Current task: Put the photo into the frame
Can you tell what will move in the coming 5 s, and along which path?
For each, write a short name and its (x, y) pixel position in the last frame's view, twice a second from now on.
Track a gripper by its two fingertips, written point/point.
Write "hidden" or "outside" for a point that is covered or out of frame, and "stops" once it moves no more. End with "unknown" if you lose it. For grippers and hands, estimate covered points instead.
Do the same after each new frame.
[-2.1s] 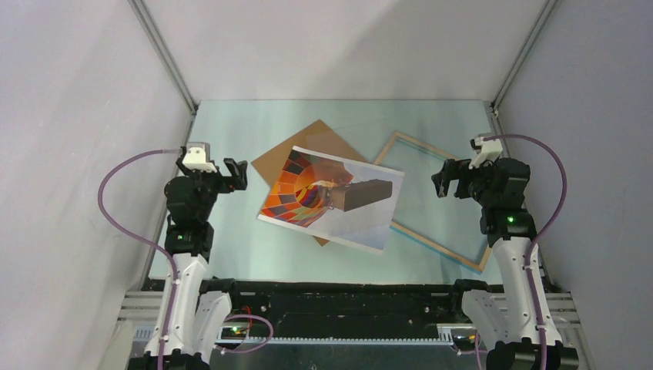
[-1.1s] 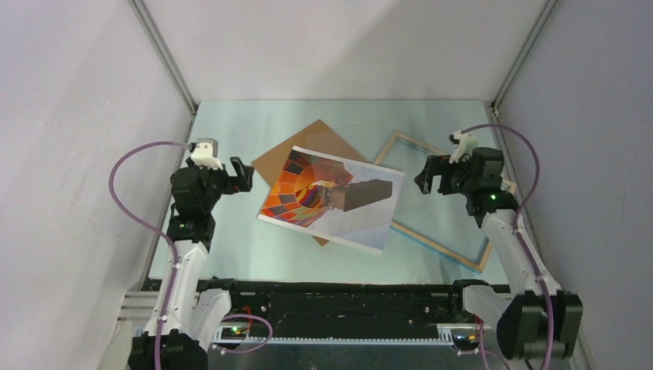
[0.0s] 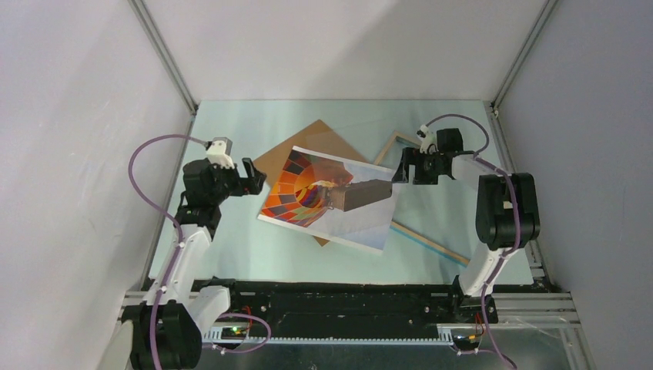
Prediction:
hot-air balloon photo: (333, 197) (328, 197) (317, 196) (302, 194) (287, 191) stops
brown backing board: (320, 180) (317, 180) (309, 179) (296, 176) (281, 174) stops
clear plastic sheet: (356, 177) (351, 177) (338, 177) (320, 177) (304, 177) (298, 179) stops
robot's left gripper: (239, 174)/(265, 174) (240, 174)/(265, 175) (238, 176)/(264, 176) (237, 177)/(263, 177) (236, 176)/(262, 176) (235, 176)/(261, 175) (249, 164)/(275, 169) (264, 164)/(289, 171) (263, 167)/(288, 175) (264, 166)/(290, 174) (274, 169)/(299, 175)
robot's right gripper: (393, 181)/(412, 182) (381, 183)/(396, 186) (372, 184)/(380, 186) (360, 184)/(366, 186) (342, 178)/(349, 179) (337, 184)/(351, 185) (350, 184)/(368, 178) (380, 221)/(395, 206) (389, 232)/(401, 217) (393, 226)/(397, 221) (388, 207)/(390, 204)

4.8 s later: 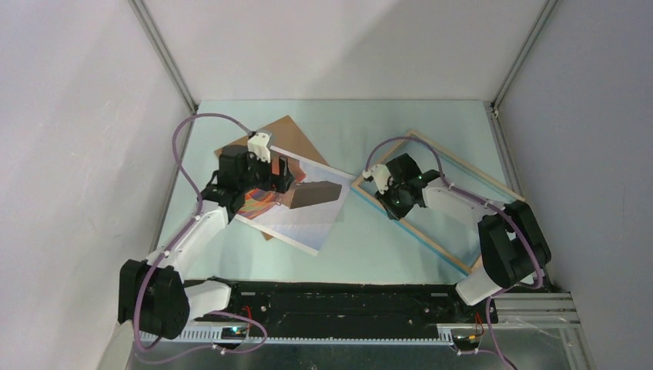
wooden picture frame: (440, 196) (435, 174) (439, 182) (433, 184) (428, 186) stops
robot's left gripper: (269, 170)/(294, 177) (283, 154)/(306, 158) (280, 157)/(304, 162) (275, 161)/(300, 166) (270, 167)/(295, 174) (248, 165)/(275, 171) (236, 167)/(263, 170) (228, 174)/(255, 172) (244, 184)/(267, 180) (249, 182)/(271, 176) (254, 181)/(274, 175)
robot's right gripper: (390, 216)/(393, 214) (385, 179)/(388, 177) (384, 173)/(387, 173) (375, 175)/(378, 175) (360, 168)/(374, 170) (359, 148)/(383, 146) (345, 151)/(369, 140) (326, 164)/(347, 155) (331, 161)/(352, 158) (331, 163)/(349, 162) (329, 161)/(347, 163)

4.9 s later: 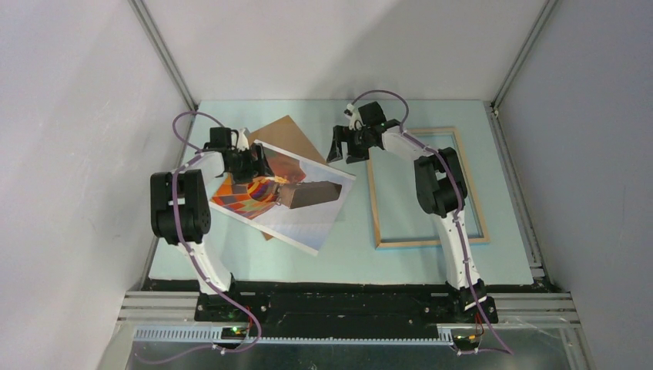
clear plastic sheet: (298, 179) (298, 179) (298, 179) (298, 179) (300, 179) (312, 174) (323, 167) (328, 162) (329, 160) (333, 159) (335, 161)
robot's left gripper: (253, 181)/(273, 175) (256, 181)/(276, 175) (260, 181)/(280, 176) (261, 181)/(280, 176) (263, 182)/(283, 177) (266, 176)/(285, 172) (272, 160)/(289, 157) (282, 141)/(294, 139) (300, 141)/(309, 140) (304, 142)/(310, 140) (306, 146)/(308, 145)
robot's right gripper: (329, 161)/(347, 162) (328, 159)/(345, 162) (333, 159)/(343, 168) (335, 160)/(340, 164) (337, 160)/(337, 160) (350, 146)/(350, 146) (365, 136)/(365, 136) (369, 128)/(369, 128) (370, 130)/(370, 130) (376, 134)/(376, 134) (381, 135)/(381, 135)

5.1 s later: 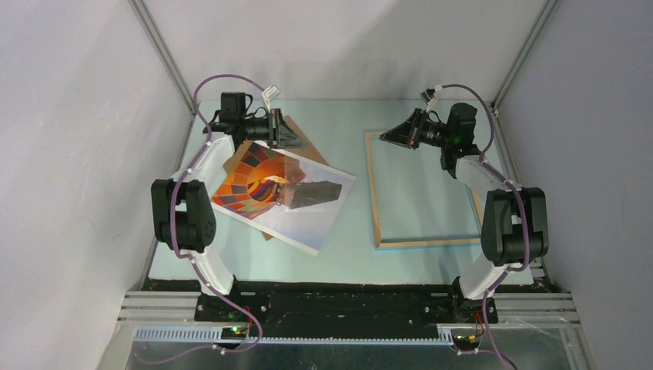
hot-air balloon photo: (284, 193) (284, 193) (284, 193) (284, 193) (284, 193) (283, 193) (283, 194) (278, 195) (271, 197) stops
wooden picture frame: (425, 187) (425, 187) (425, 187) (425, 187) (425, 187) (422, 186) (411, 182) (400, 184) (392, 188) stops
clear plastic sheet: (335, 162) (333, 162) (326, 163) (317, 165) (314, 164) (313, 163) (313, 162) (317, 159) (333, 159) (355, 164) (379, 172)
robot's left gripper: (306, 145)/(307, 144) (306, 144)/(306, 144) (304, 150)/(304, 150) (299, 153)/(299, 153) (297, 152)/(297, 152) (297, 152)/(297, 152) (296, 150)/(296, 150) (302, 145)/(302, 145) (311, 142)/(311, 142) (336, 143)/(336, 143) (358, 155)/(358, 155)
robot's right gripper: (380, 136)/(380, 136) (379, 138)/(381, 139) (406, 134)/(418, 137) (452, 157)/(474, 160) (463, 181)/(483, 184) (471, 189)/(473, 190) (462, 189)/(462, 189) (450, 193)/(450, 193) (441, 194)/(441, 194) (438, 195)/(440, 195) (449, 189)/(462, 192)

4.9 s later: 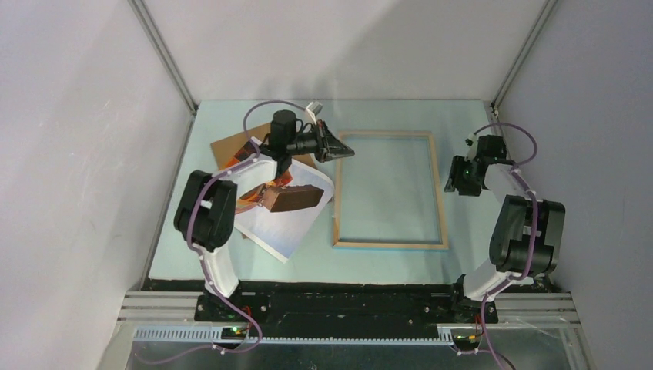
clear plastic sheet: (377, 171) (388, 179) (388, 182) (388, 185) stops
robot's left gripper: (354, 152)/(354, 152) (371, 165)/(371, 165) (371, 169)/(371, 169) (368, 174)/(368, 174) (363, 180)/(363, 180) stops
robot's right gripper: (446, 189)/(459, 193) (455, 190)/(467, 194) (453, 189)/(465, 194) (448, 190)/(459, 193) (443, 191)/(453, 194) (440, 192)/(451, 195) (435, 196)/(445, 198) stops

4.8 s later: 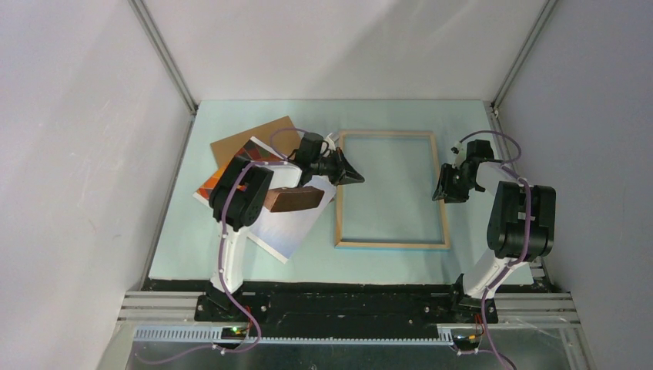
robot's left gripper: (364, 179)/(364, 179) (365, 181)/(365, 181) (364, 183)/(364, 183) (363, 185)/(363, 185) (361, 189)/(363, 187) (360, 191)/(368, 186) (358, 192)/(369, 186) (359, 193)/(361, 192) (362, 192)/(362, 192) (364, 191)/(364, 191) (367, 186)/(367, 186)

